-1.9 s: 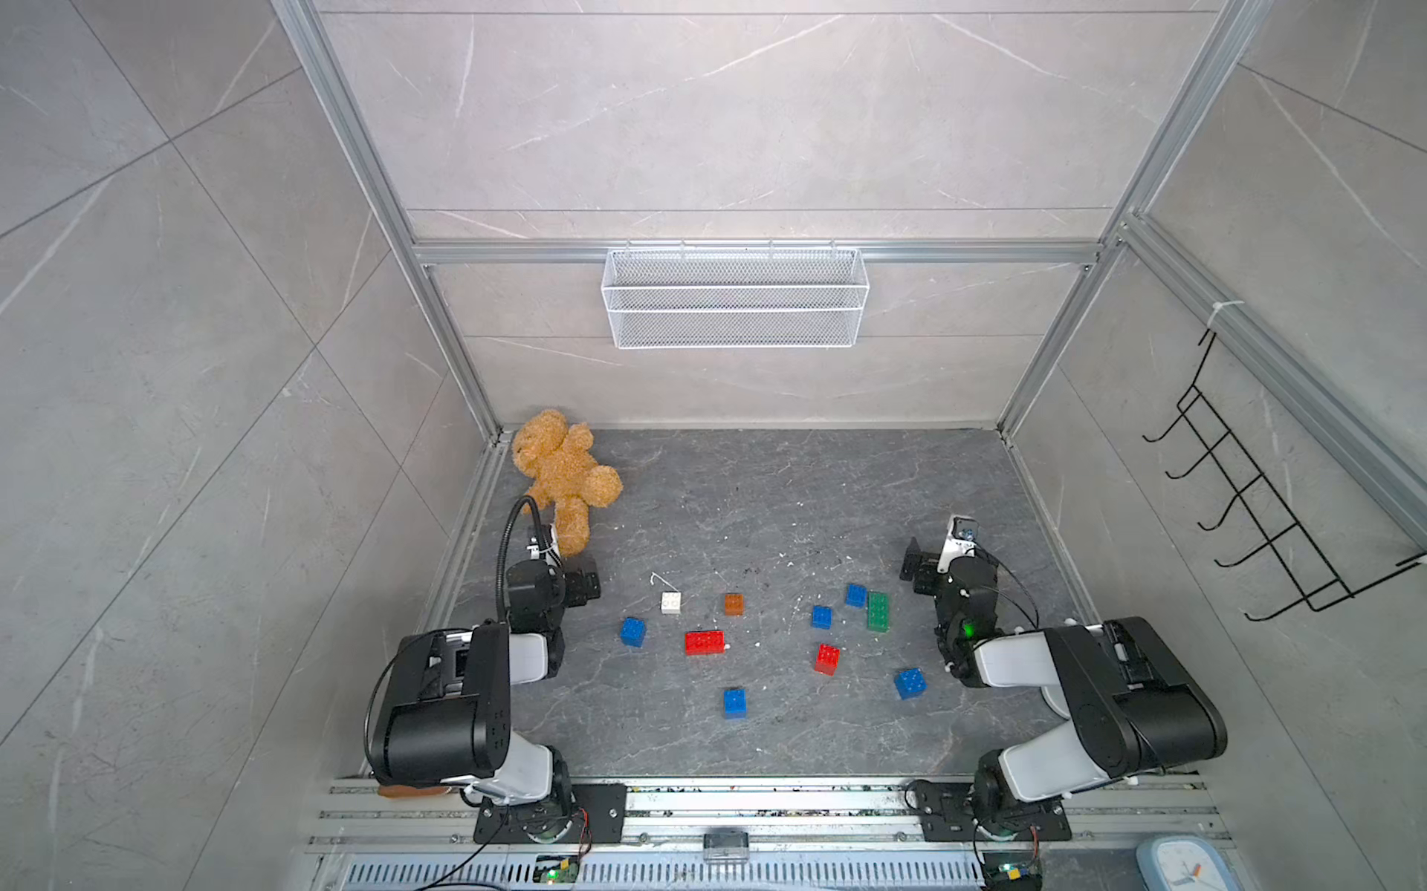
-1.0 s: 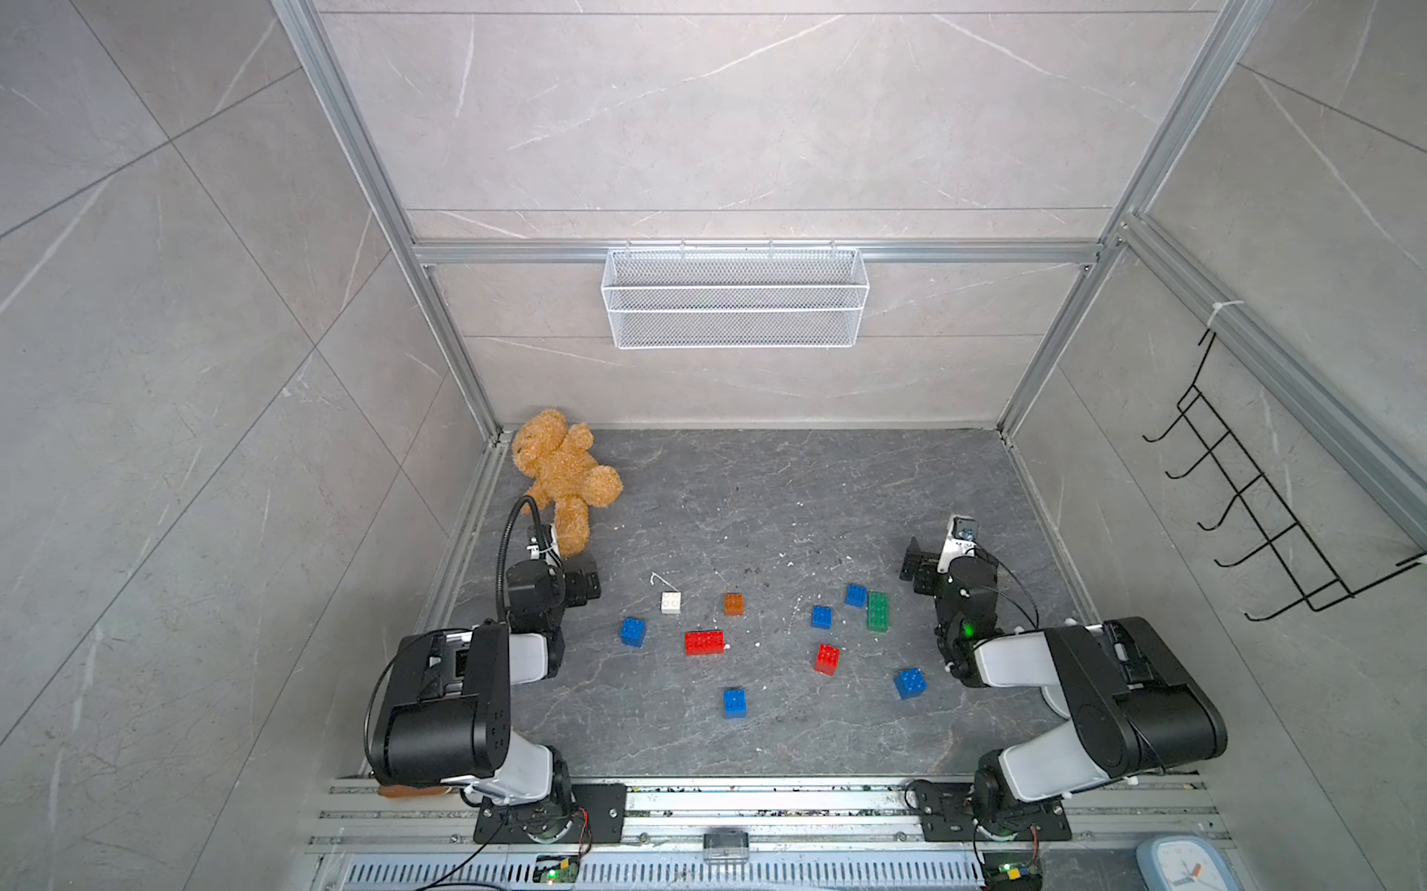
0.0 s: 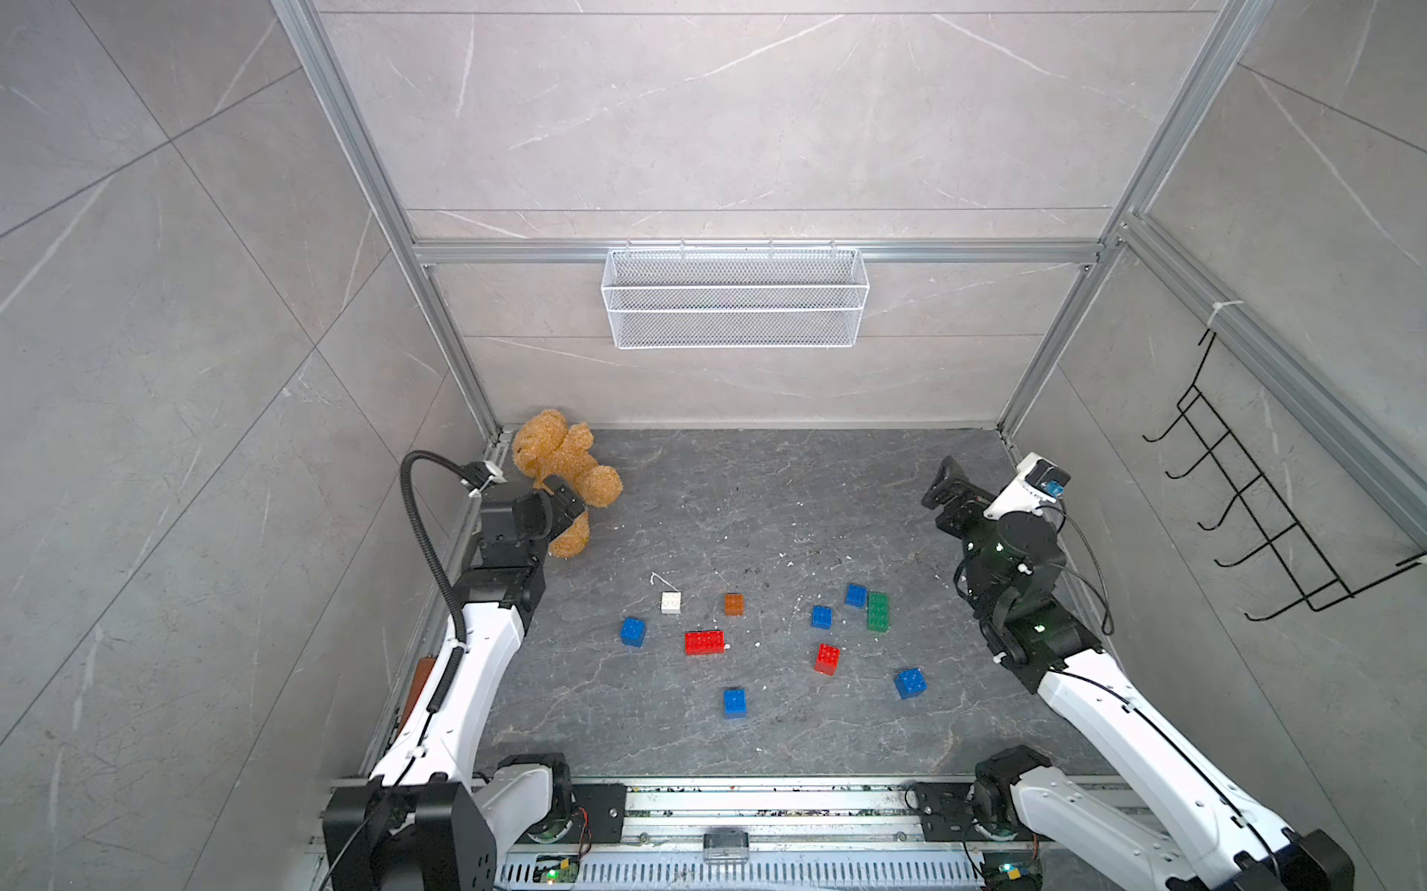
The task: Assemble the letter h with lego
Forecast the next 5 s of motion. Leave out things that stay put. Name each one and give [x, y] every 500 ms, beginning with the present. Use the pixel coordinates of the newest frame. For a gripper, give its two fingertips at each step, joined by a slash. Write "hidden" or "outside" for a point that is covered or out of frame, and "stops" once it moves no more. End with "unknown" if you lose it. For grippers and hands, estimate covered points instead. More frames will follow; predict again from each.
robot's left gripper: [519, 518]/[564, 481] [549, 580]/[594, 540] [586, 624]/[637, 595] [599, 632]/[635, 616] [610, 626]/[641, 615] [614, 622]/[643, 612] [605, 627]/[636, 615] stops
robot's right gripper: [943, 460]/[998, 487] [883, 511]/[939, 529] [817, 595]/[874, 595] [761, 683]/[817, 664] [729, 705]/[785, 680] [724, 716]/[781, 690] [718, 720]/[774, 693] [716, 726]/[774, 699] [711, 729]/[768, 702] stops

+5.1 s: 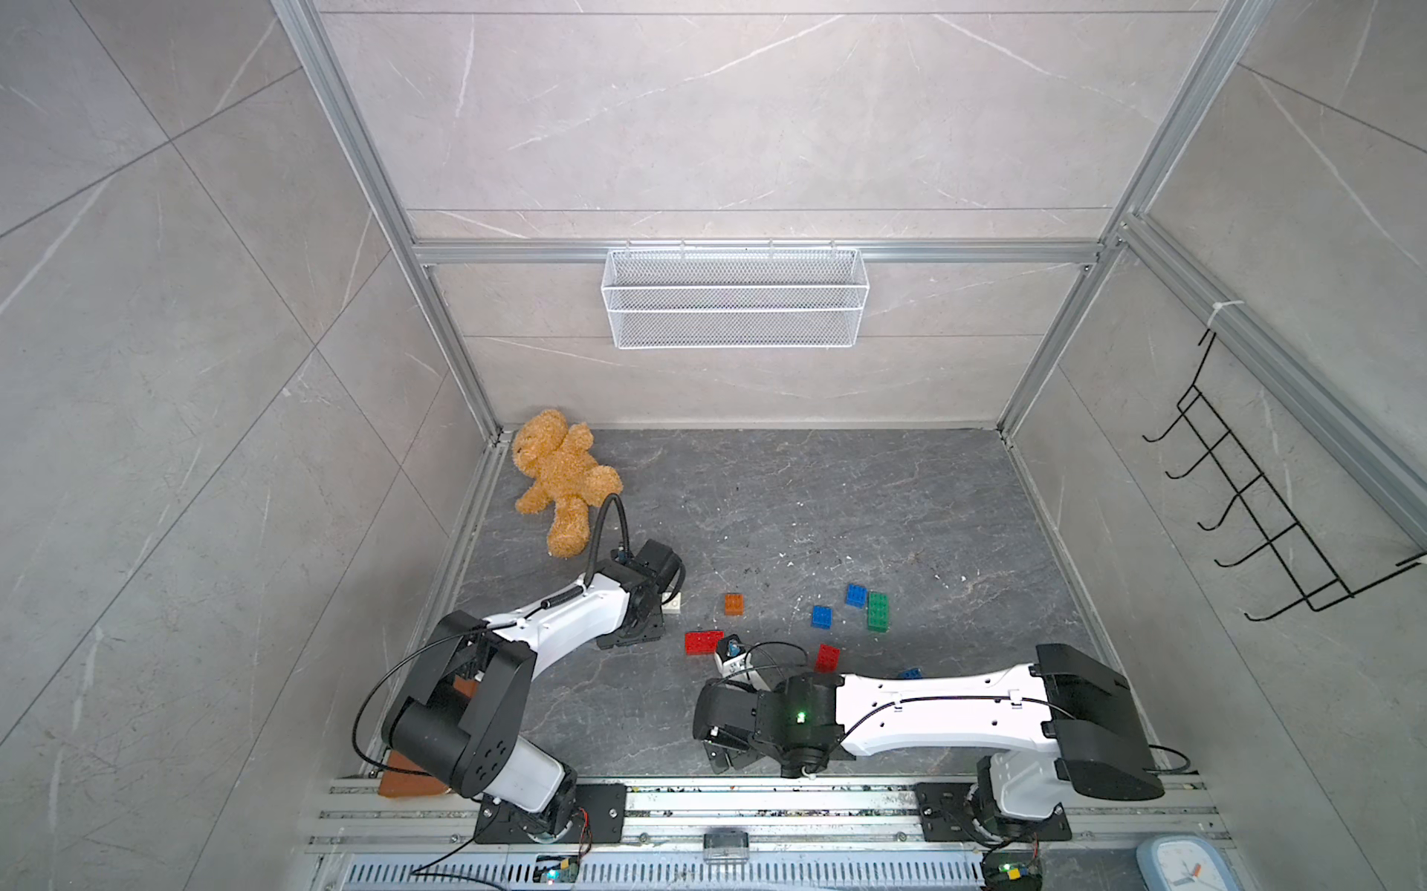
robot's left gripper: [612, 633]/[642, 627] [615, 634]/[640, 629] [618, 632]/[637, 628] [622, 637]/[640, 632] [642, 660]/[661, 655] [639, 677]/[658, 673] [651, 679]/[670, 674] [681, 664]/[700, 660] [692, 647]/[711, 644] [692, 662]/[711, 660] [687, 662]/[705, 660]
robot's right gripper: [710, 736]/[768, 707] [713, 735]/[771, 706] [708, 742]/[766, 713] [701, 727]/[754, 708] [713, 708]/[758, 698] [722, 710]/[751, 703] [733, 704]/[752, 699] [763, 665]/[782, 661] [769, 666]/[789, 662] [763, 672]/[782, 669] [745, 669]/[763, 666]

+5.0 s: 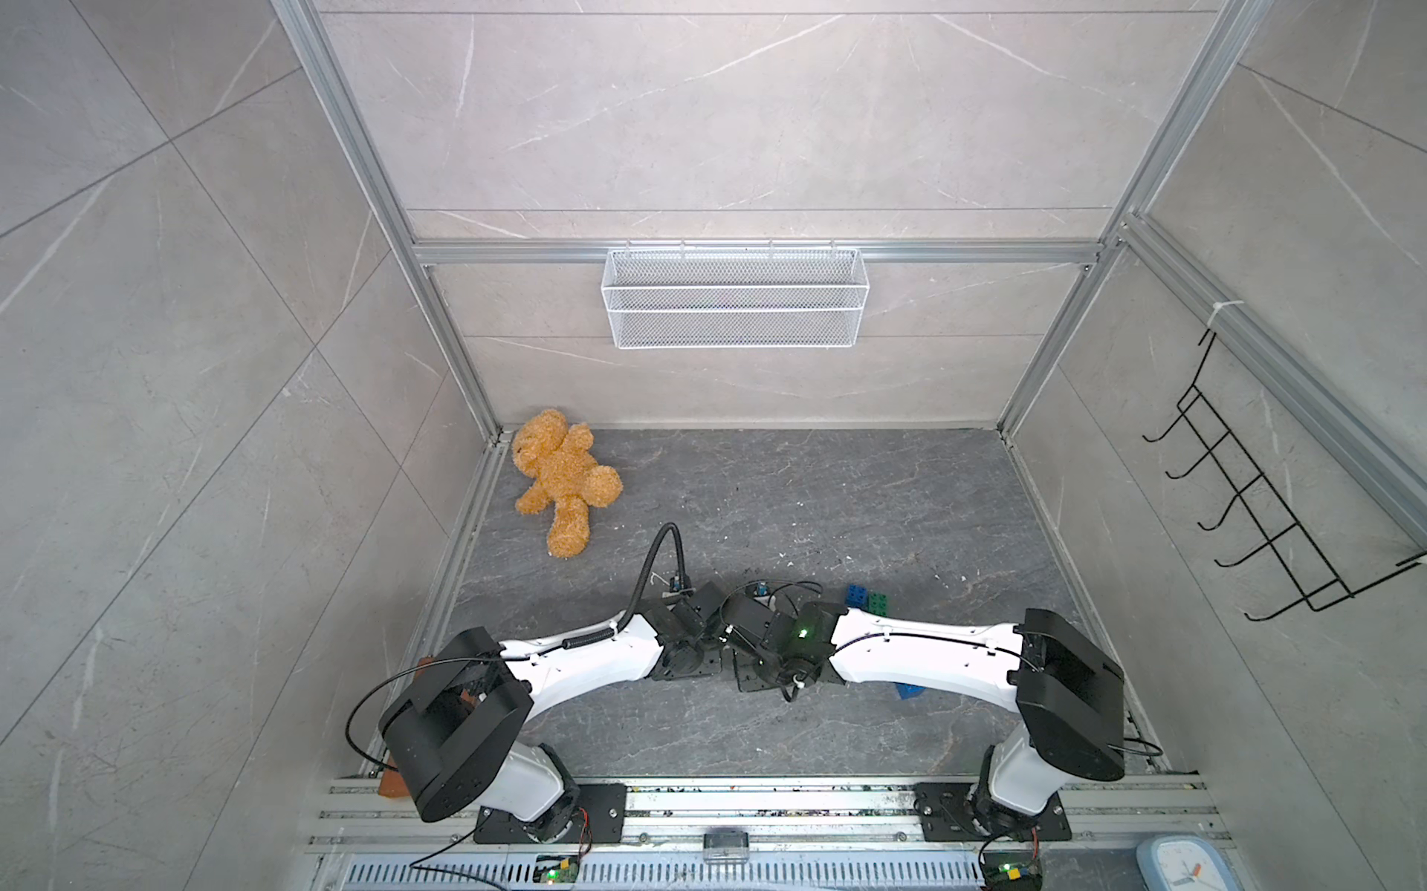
robot's left gripper: [687, 662]/[705, 660] [681, 674]/[700, 673] [681, 673]/[700, 672] [664, 671]/[704, 671] [598, 610]/[661, 599] [536, 610]/[606, 599] stops
robot's right gripper: [745, 669]/[763, 666] [767, 644]/[786, 644] [766, 652]/[785, 651] [766, 659]/[784, 658] [745, 669]/[763, 667] [735, 667]/[753, 665] [725, 673]/[755, 671] [689, 644]/[749, 639] [678, 619]/[734, 617] [683, 627]/[737, 623] [690, 631]/[737, 628]

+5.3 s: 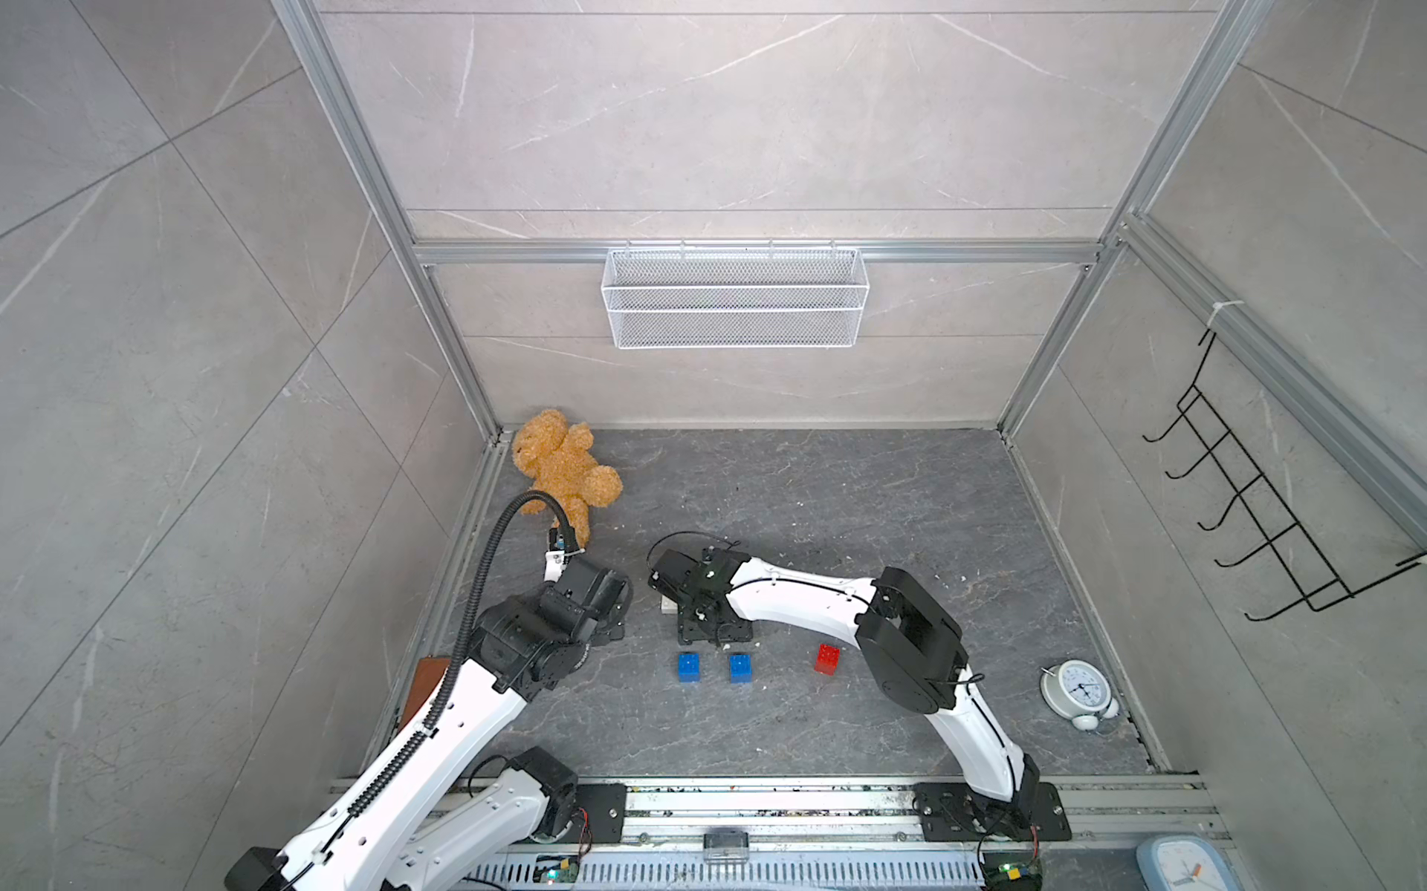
robot's right gripper: [693, 631]/[734, 629] [696, 635]/[732, 632] [689, 634]/[728, 632] [677, 659]/[718, 655] stops

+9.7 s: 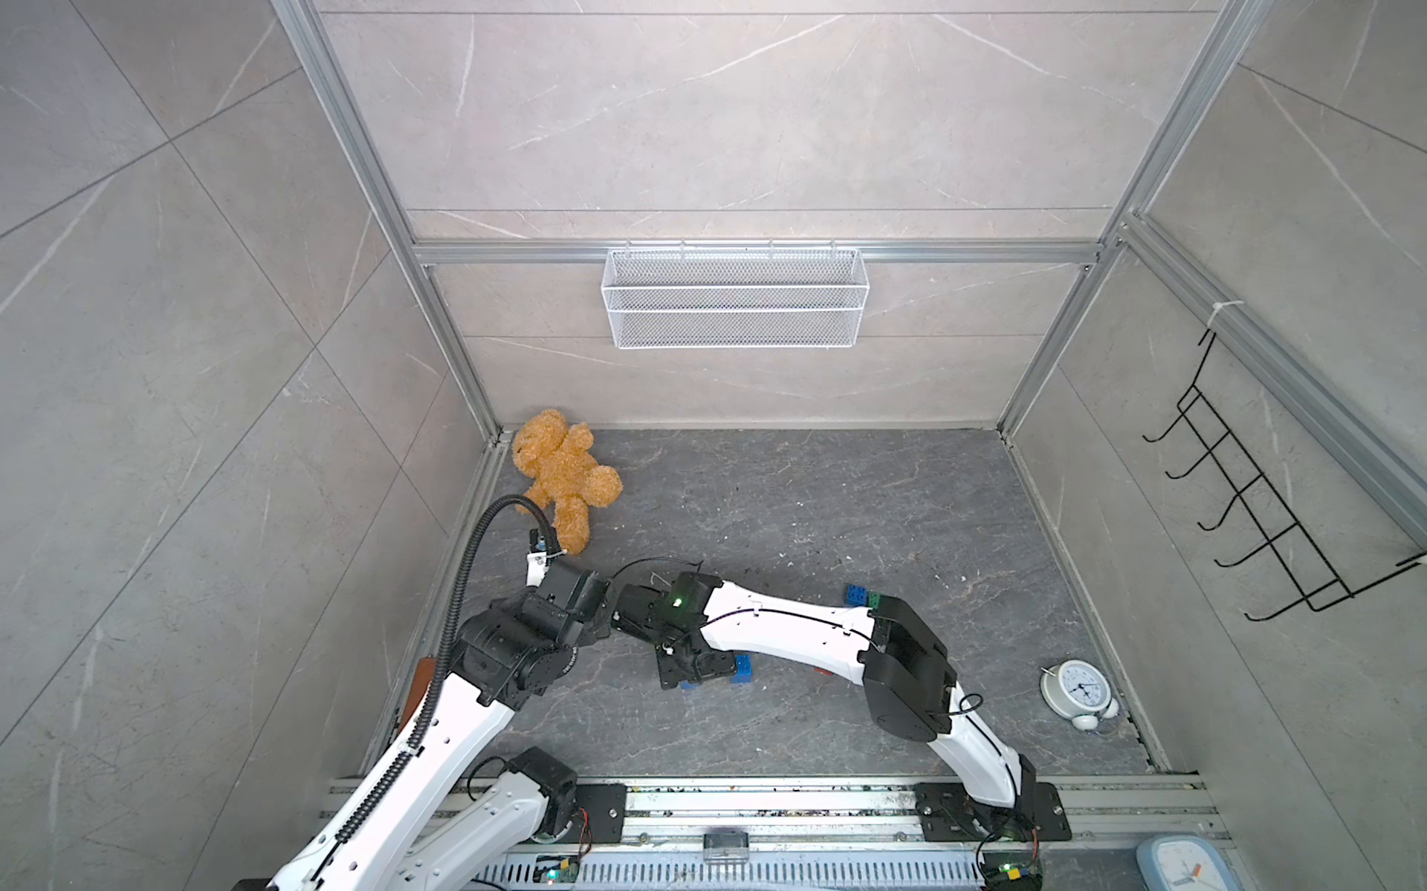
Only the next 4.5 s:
robot's left gripper: [519, 611]/[589, 600] [502, 612]/[574, 595] stops

